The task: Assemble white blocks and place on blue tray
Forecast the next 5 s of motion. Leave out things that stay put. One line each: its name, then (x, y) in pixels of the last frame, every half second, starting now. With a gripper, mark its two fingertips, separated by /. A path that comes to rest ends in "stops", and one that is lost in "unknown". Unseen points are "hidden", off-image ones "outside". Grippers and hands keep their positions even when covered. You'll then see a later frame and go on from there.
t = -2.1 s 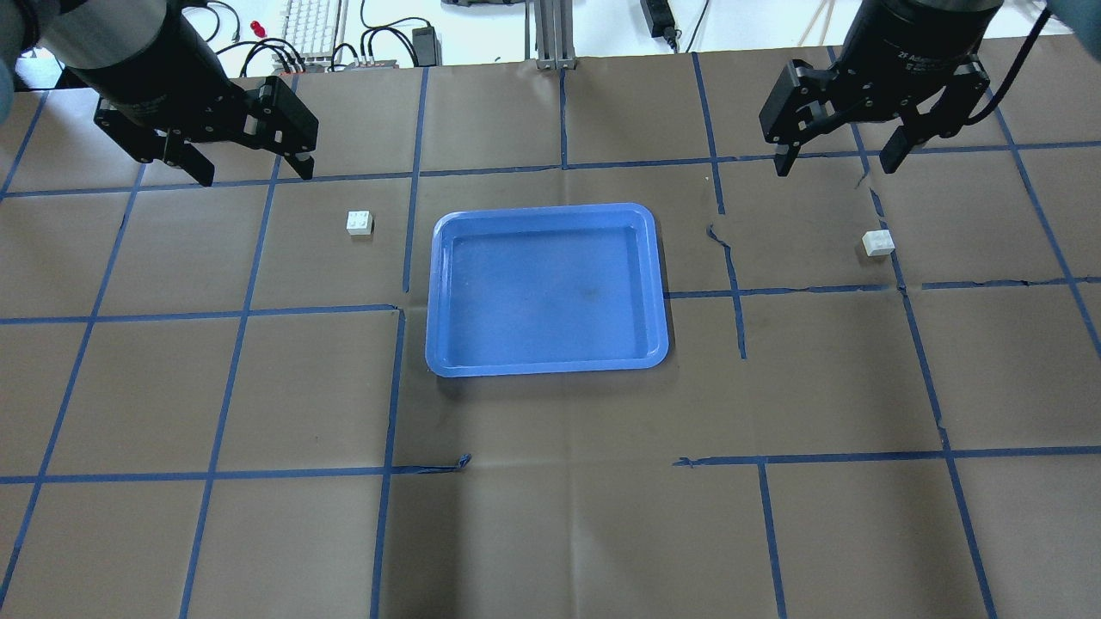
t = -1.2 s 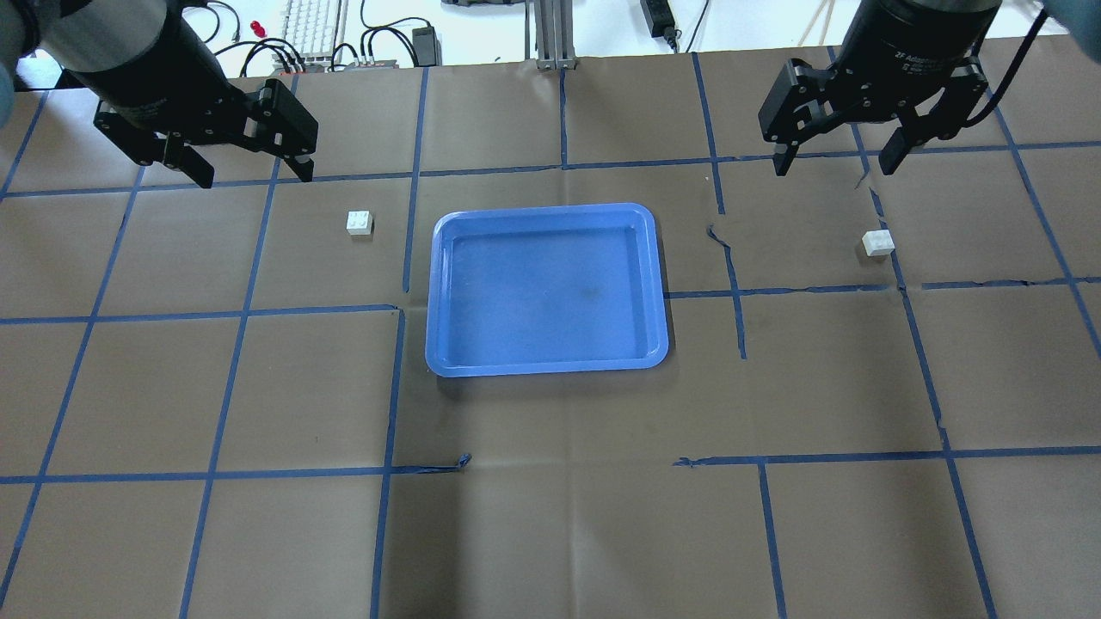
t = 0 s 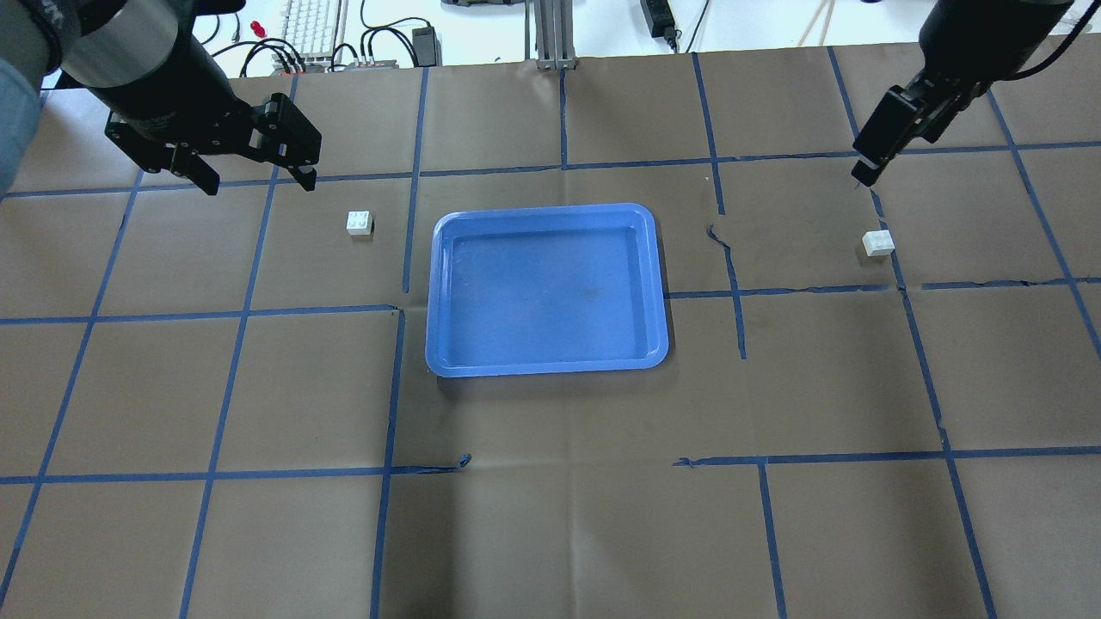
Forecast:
white block: (360, 224) (360, 224) (360, 224) (360, 224) (360, 224) (359, 223) (356, 219) (361, 213) (382, 217) hidden hidden
white block: (877, 242) (877, 242) (877, 242) (877, 242) (877, 242) (877, 242) (877, 242) (877, 242) (877, 241) (882, 228) (886, 207)
robot's left gripper: (224, 186)/(312, 181) (284, 166)/(353, 162) (322, 191)/(381, 187) (328, 217)/(383, 214) (326, 218)/(380, 217) (333, 218)/(380, 220) (349, 219)/(372, 220) (355, 210)/(375, 215) (414, 219)/(428, 234) (491, 259)/(494, 279) (524, 290)/(525, 311)
robot's right gripper: (863, 179)/(922, 139) (948, 181)/(948, 123) (969, 181)/(948, 123) (931, 214)/(912, 163) (905, 246)/(883, 198) (897, 265)/(873, 218) (897, 265)/(876, 222) (893, 258)/(879, 228) (892, 256)/(879, 228) (893, 242)/(884, 223) (906, 211)/(898, 191)

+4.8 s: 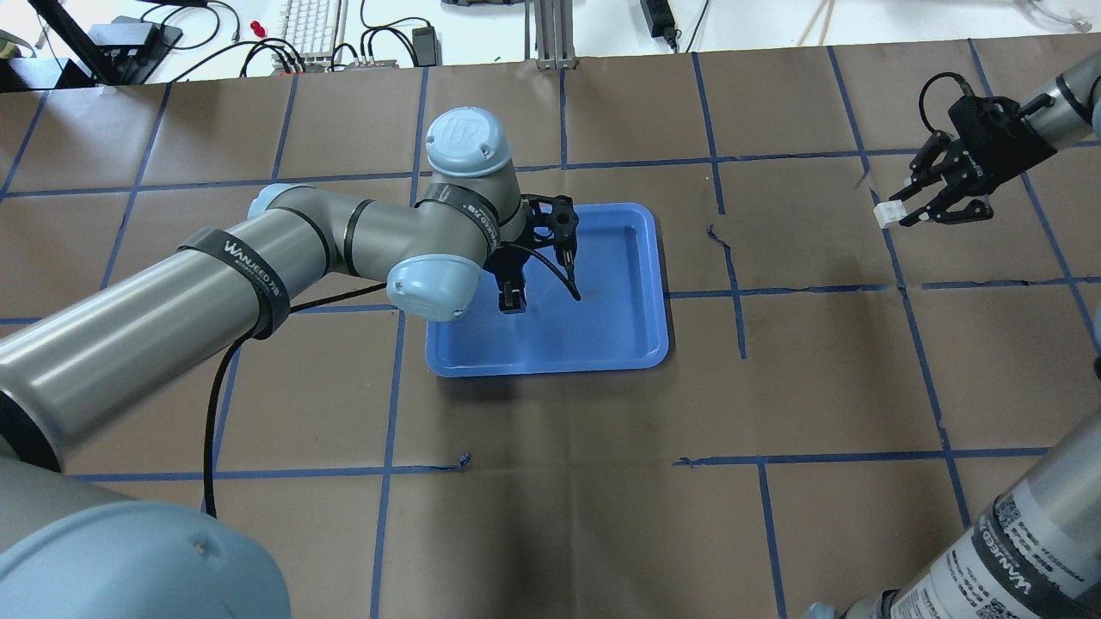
white block: (889, 213) (881, 198) (818, 203) (775, 207) (723, 212) (619, 222) (567, 249) (556, 279) (549, 295) (547, 301) (547, 304)
robot's left gripper: (517, 283)/(518, 304) (530, 294)/(530, 314) (531, 289)/(532, 323) (523, 254)/(526, 308) (455, 208)/(465, 266) (379, 201)/(419, 254) (307, 200)/(384, 213) (281, 197)/(366, 186) (260, 206)/(346, 199) stops
robot's right gripper: (902, 223)/(894, 204) (892, 210)/(884, 189) (828, 214)/(820, 194) (794, 215)/(787, 195) (734, 224)/(729, 203) (626, 233)/(626, 212) (566, 259)/(568, 239) (561, 290)/(563, 271) (554, 306)/(555, 286) stops

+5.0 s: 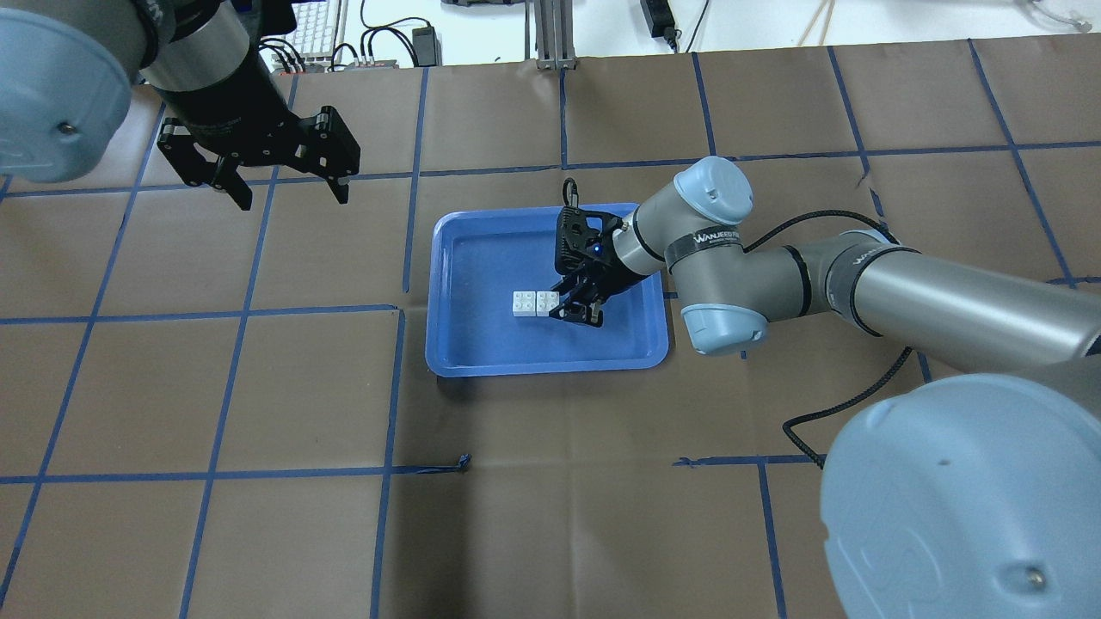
robot's right gripper: (554, 314)/(555, 294) (554, 315)/(555, 295) (552, 316)/(553, 296) (551, 315)/(552, 295) (550, 316)/(552, 296) (550, 313)/(551, 293) (550, 314)/(551, 294) (550, 315)/(551, 293) (550, 318)/(552, 289) (551, 312)/(554, 275) (565, 280)/(575, 227)

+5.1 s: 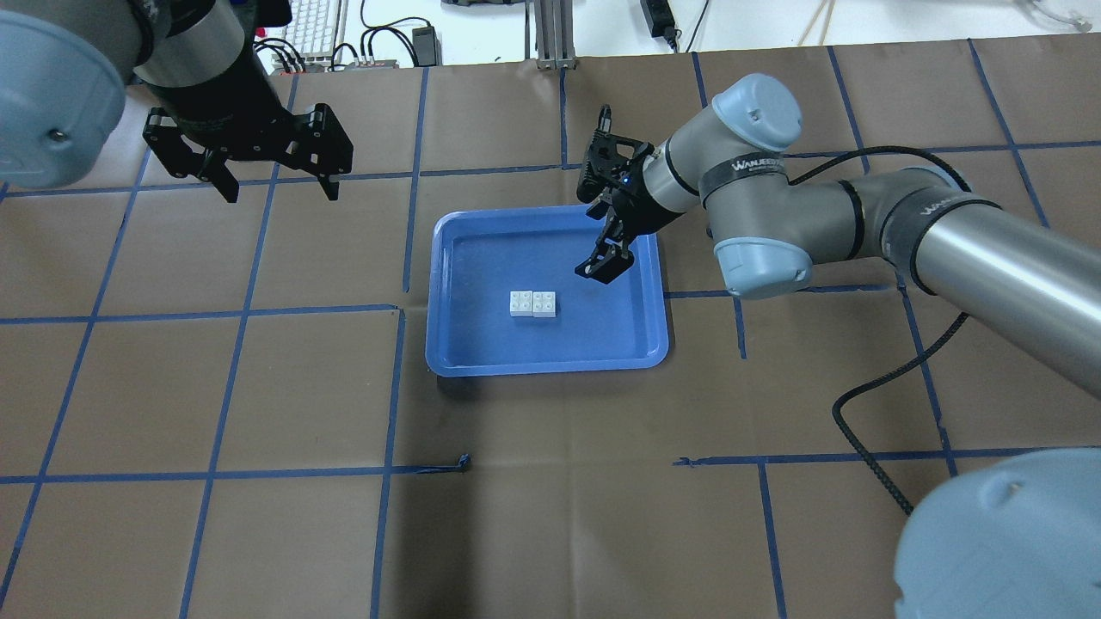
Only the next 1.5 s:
robot's right gripper: (581, 272)/(593, 220) (651, 258)/(681, 212) (711, 225)/(773, 199) (783, 168)/(877, 166)

